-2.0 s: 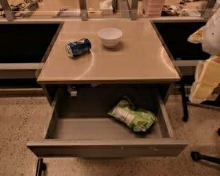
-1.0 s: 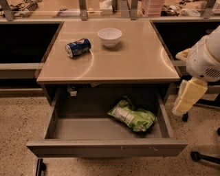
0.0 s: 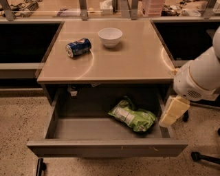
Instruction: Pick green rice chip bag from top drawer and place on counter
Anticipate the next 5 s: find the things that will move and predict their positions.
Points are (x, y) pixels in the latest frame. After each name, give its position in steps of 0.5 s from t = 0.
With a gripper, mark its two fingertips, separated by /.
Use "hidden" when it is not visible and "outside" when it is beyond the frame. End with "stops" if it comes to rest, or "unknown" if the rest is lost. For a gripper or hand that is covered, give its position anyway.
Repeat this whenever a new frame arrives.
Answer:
robot gripper with yellow fingers: (163, 125)/(170, 72) (144, 134)/(156, 88) (137, 137)/(152, 93) (135, 136)/(152, 95) (133, 133)/(151, 97) (130, 128)/(148, 97) (127, 126)/(145, 99) (124, 128)/(141, 102) (124, 132)/(138, 108) (126, 128)/(136, 113) (130, 125)/(138, 113)

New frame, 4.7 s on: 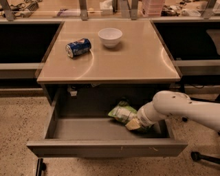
green rice chip bag: (131, 116) (134, 114) (137, 111) (141, 107) (146, 97) (147, 95) (150, 82) (151, 65) (146, 52) (144, 46) (141, 47)
robot gripper with yellow fingers: (127, 127)/(135, 114) (131, 124)/(139, 112) (135, 121)/(143, 109) (141, 118)/(148, 104) (145, 111)/(153, 95) (145, 109)/(154, 92) (147, 97)/(155, 80) (147, 80)/(155, 62) (143, 67)/(151, 49) (140, 60)/(148, 43) (138, 59)/(146, 43)

